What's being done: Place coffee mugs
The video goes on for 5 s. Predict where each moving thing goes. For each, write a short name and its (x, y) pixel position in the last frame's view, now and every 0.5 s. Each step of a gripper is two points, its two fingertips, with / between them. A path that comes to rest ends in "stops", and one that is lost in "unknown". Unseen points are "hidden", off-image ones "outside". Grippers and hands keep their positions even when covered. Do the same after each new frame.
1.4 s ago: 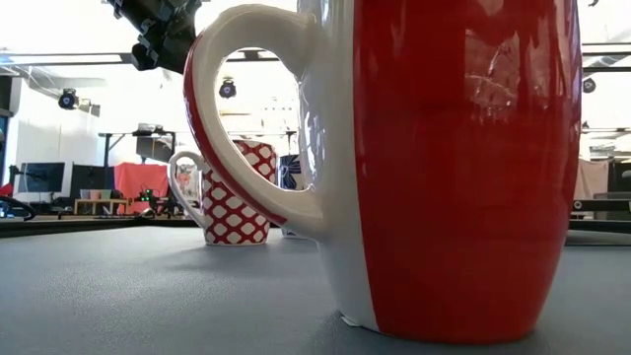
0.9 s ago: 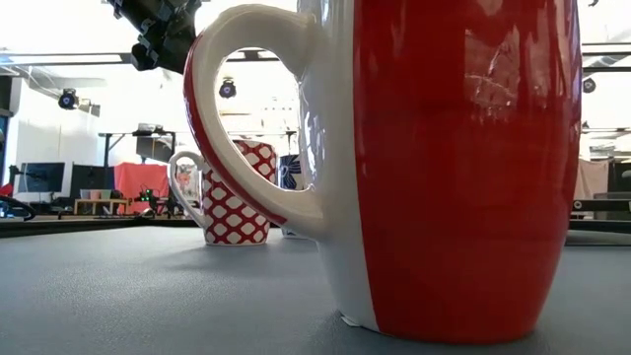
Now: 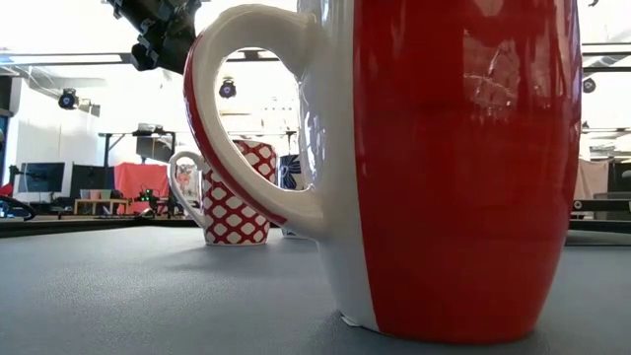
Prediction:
robot's right gripper: (485, 170)/(486, 169) (476, 164)/(478, 164) (474, 161)/(476, 161) (466, 140)/(472, 141) (453, 135)/(460, 137) (453, 141)/(460, 142) (458, 156)/(462, 157) stops

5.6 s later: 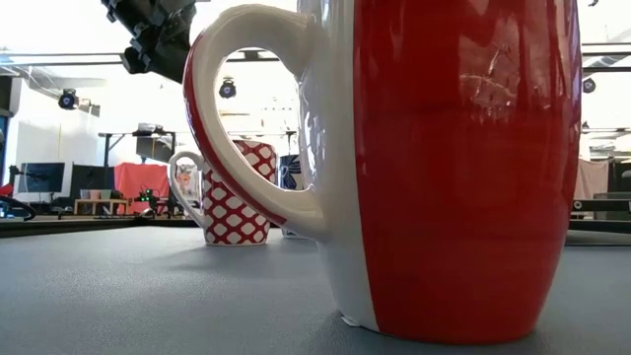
robot's left gripper: (198, 86)/(202, 81) (187, 94)/(190, 90) (185, 95)/(187, 92) (186, 94)/(190, 90) (198, 82)/(203, 75) (198, 81)/(203, 74) (198, 81)/(203, 74) (198, 81)/(203, 75) (197, 82)/(202, 76) (190, 87)/(194, 82) (190, 86)/(192, 82)
robot's right gripper: (451, 123)/(456, 125) (461, 85)/(467, 90) outside/(621, 10) outside outside outside outside outside (488, 51)/(488, 51) (502, 80)/(502, 80) (505, 90)/(506, 90)

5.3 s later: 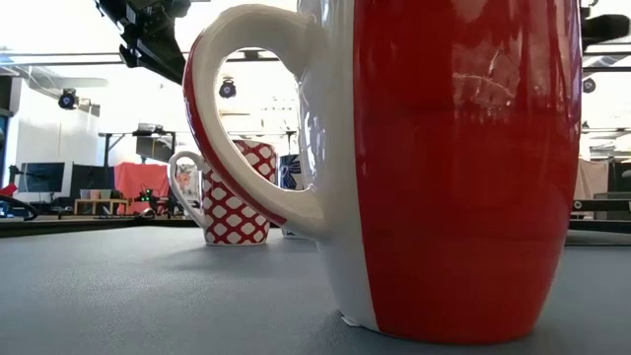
gray diamond-patterned mug: hidden (576, 149) (578, 157) (576, 160) (575, 160) (576, 160) (581, 161) (569, 163) stops
robot's right gripper: (547, 109)/(548, 109) (597, 133)/(597, 133) (607, 140)/(613, 140) (590, 121)/(605, 120) (540, 119)/(552, 119) (538, 131)/(549, 130) (547, 140)/(550, 140) (537, 145)/(539, 145) stops

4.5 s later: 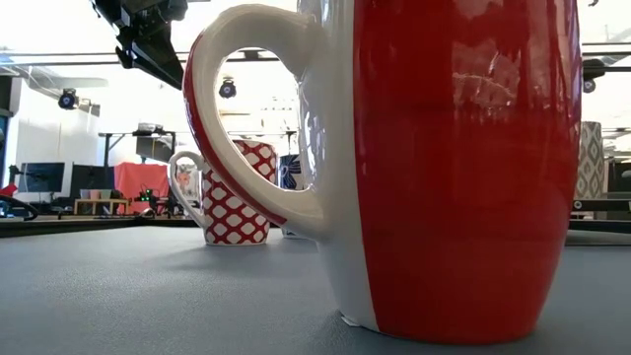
robot's right gripper: (541, 148)/(542, 148) (537, 149)/(539, 149) (533, 150)/(535, 150) (537, 149)/(539, 149) (543, 149)/(548, 147) (512, 130)/(523, 129) (395, 86)/(403, 93) (381, 48)/(386, 62) (429, 15)/(426, 38) (396, 62)/(395, 81) (394, 120)/(394, 133)

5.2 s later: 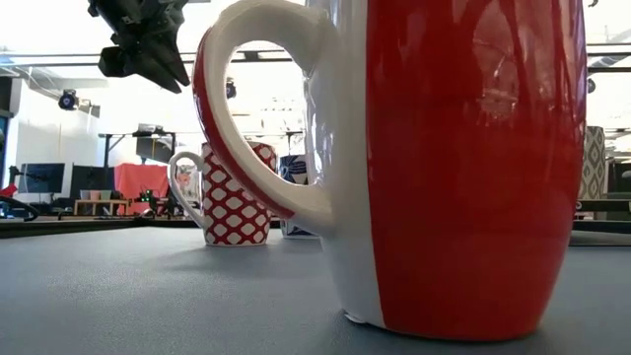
red and white mug: (426, 155) (483, 116) (392, 69) (420, 90) (447, 112) (488, 125) (547, 126) (587, 129) (601, 138) (608, 147) (608, 149)
robot's left gripper: (180, 90)/(186, 84) (180, 91)/(186, 85) (180, 91)/(185, 85) (180, 90)/(185, 85) (180, 90)/(184, 85) (184, 88)/(187, 84) (195, 79)/(200, 74) (195, 80)/(200, 75) (195, 81)/(201, 76) (199, 90)/(205, 86) (200, 91)/(205, 87)
robot's right gripper: (395, 123)/(395, 135) (412, 127)/(412, 128) (384, 77)/(384, 77) (404, 101)/(404, 101) (433, 105)/(433, 105) (497, 123)/(498, 123) (560, 122)/(560, 122) (610, 125)/(610, 125) (616, 125)/(616, 125) (629, 136)/(629, 136) outside

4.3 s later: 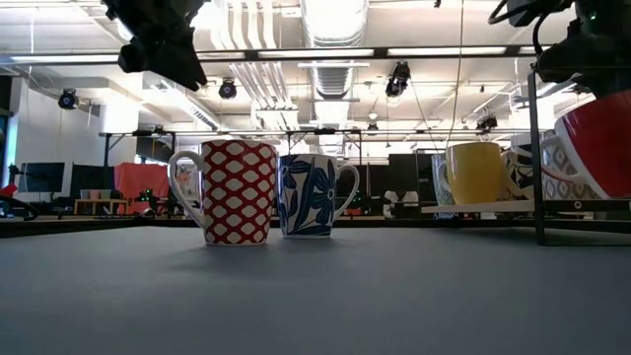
red and white mug: (607, 146) (608, 148) (609, 151) (609, 153) (613, 153) (615, 154) (618, 154) (623, 154) stops
robot's left gripper: (198, 87)/(203, 82) (200, 91)/(205, 87) (200, 91)/(205, 87) (200, 91)/(205, 87) (200, 91)/(205, 87) (199, 92)/(204, 87) (183, 102)/(188, 99) stops
robot's right gripper: (629, 135)/(629, 135) outside (623, 136)/(624, 136) (620, 136)/(626, 136) (594, 111)/(603, 112) (571, 115)/(580, 116) (579, 118)/(591, 119) (592, 136)/(603, 135) (593, 136)/(599, 136) (602, 134)/(609, 134) (599, 123)/(606, 123)

